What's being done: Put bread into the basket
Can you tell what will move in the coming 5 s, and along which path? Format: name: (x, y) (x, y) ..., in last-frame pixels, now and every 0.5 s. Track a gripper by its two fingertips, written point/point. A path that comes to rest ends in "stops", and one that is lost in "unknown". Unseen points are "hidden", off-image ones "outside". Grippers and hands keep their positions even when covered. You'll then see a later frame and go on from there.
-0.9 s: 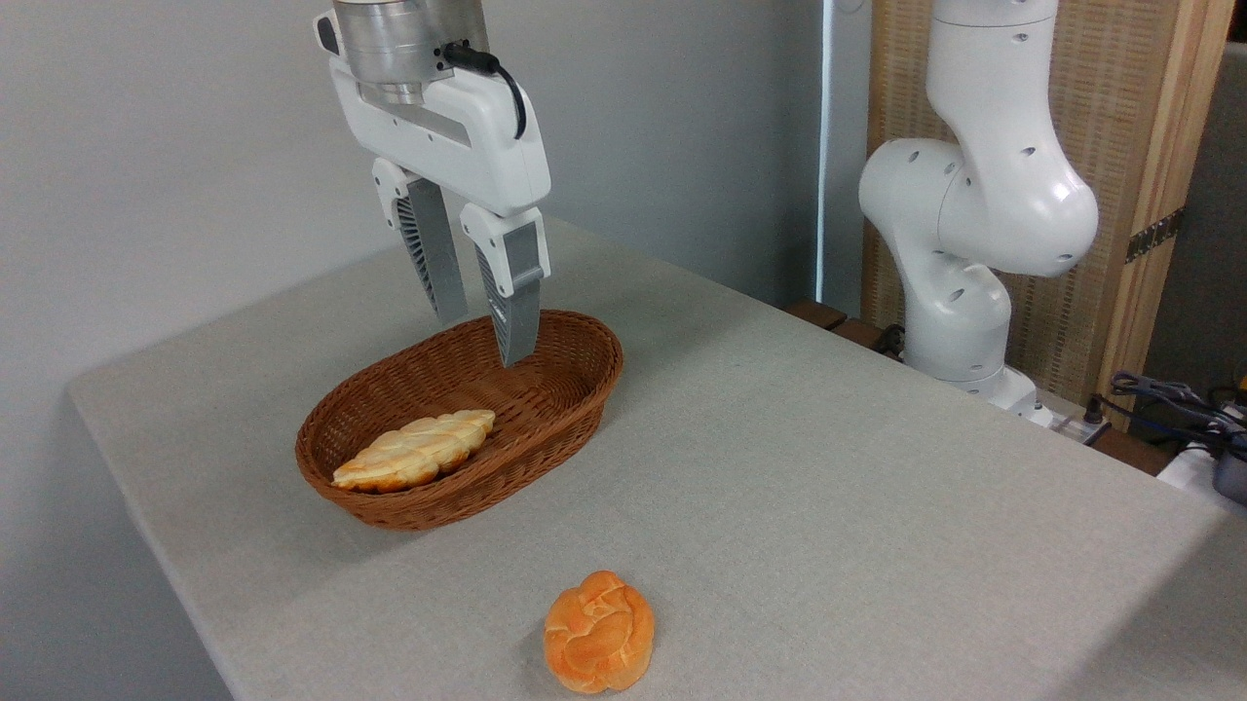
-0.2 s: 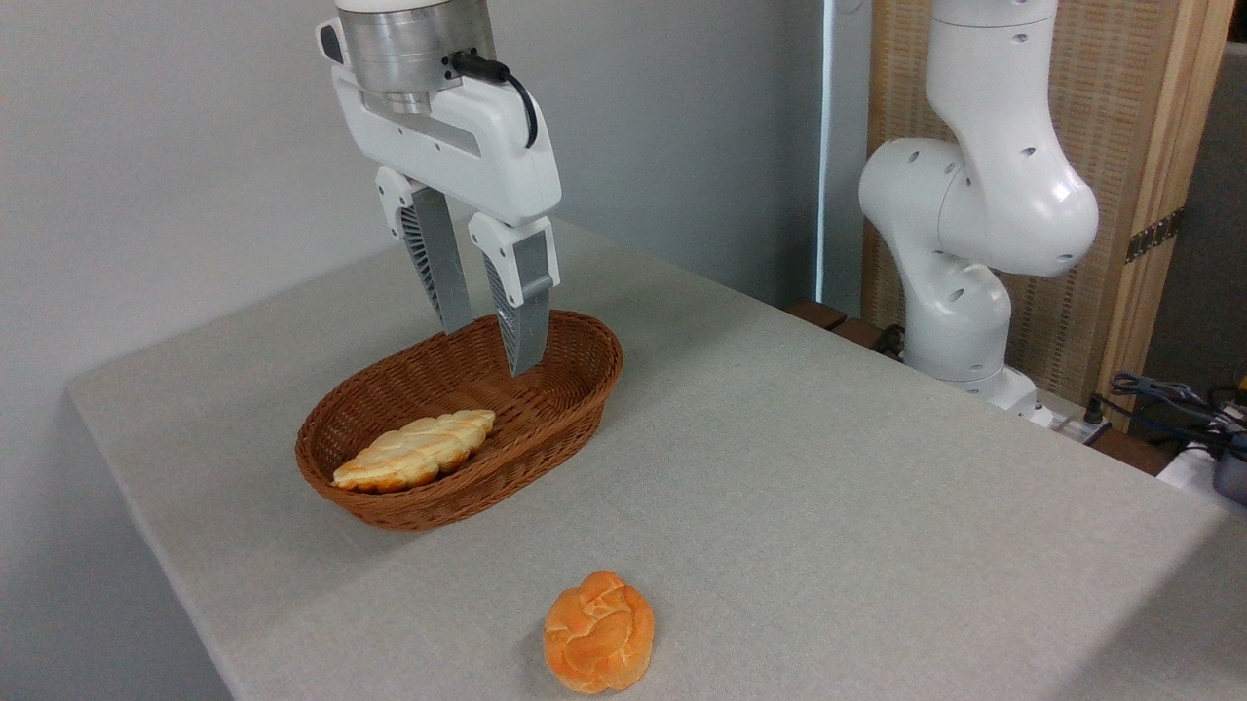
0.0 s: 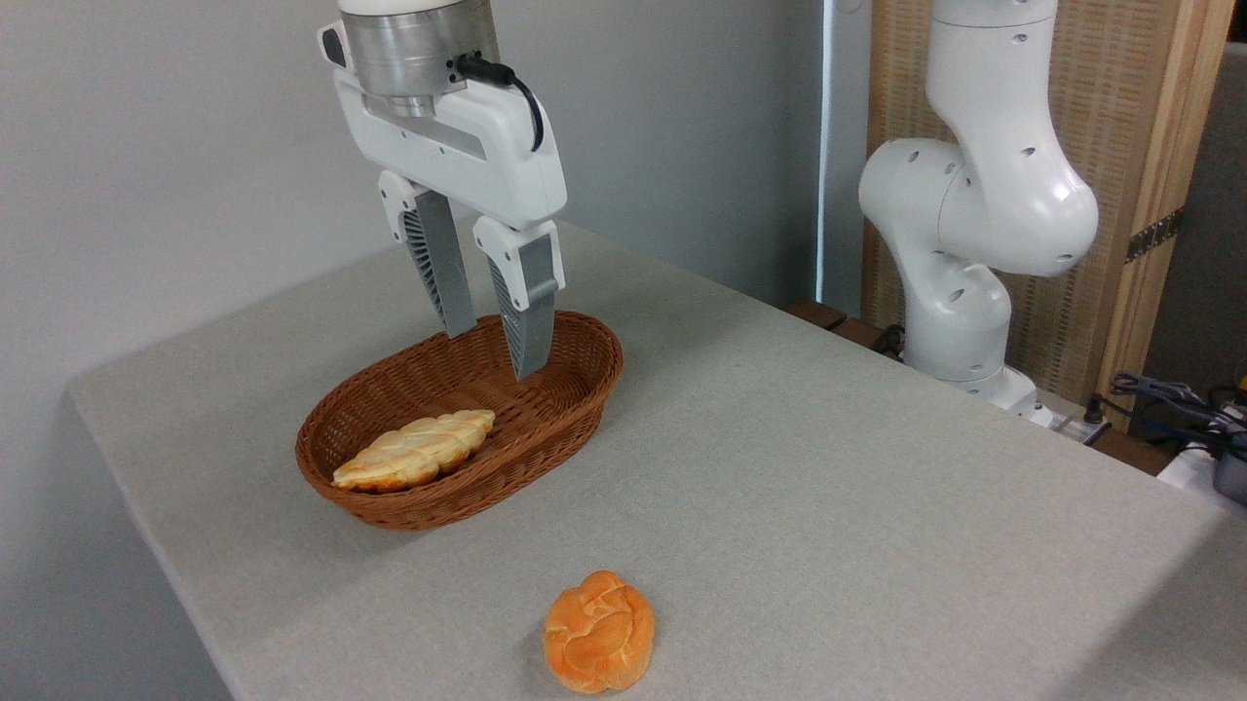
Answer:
round orange bread roll: (598, 633) (598, 633) (598, 633) (598, 633) (598, 633) (598, 632) (598, 627) (598, 627) (571, 521) (546, 427) (527, 379)
white gripper with gray fingers: (458, 335)/(524, 378) (530, 388)/(600, 438) (536, 502)/(608, 561) (540, 532)/(610, 590) (534, 565)/(598, 629) (563, 587)/(618, 659) (577, 606)/(628, 676) (581, 608)/(623, 676) (557, 510)/(590, 558) (535, 424)/(559, 453) (521, 380)/(540, 402)

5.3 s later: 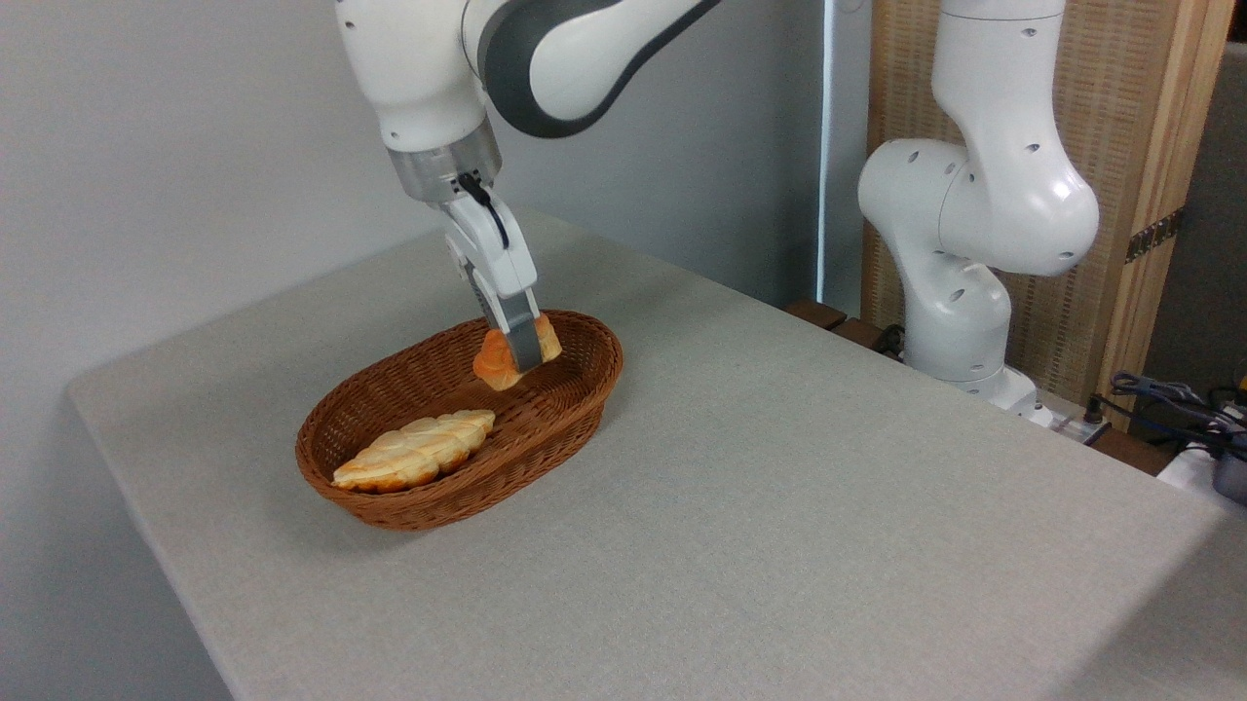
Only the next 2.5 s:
round orange bread roll: (516, 350) (528, 370) (528, 382) stops
white gripper with gray fingers: (512, 354)/(528, 372) (518, 366)/(536, 386) (442, 341)/(483, 384) (415, 325)/(477, 376) (428, 330)/(491, 377) (438, 333)/(503, 378)

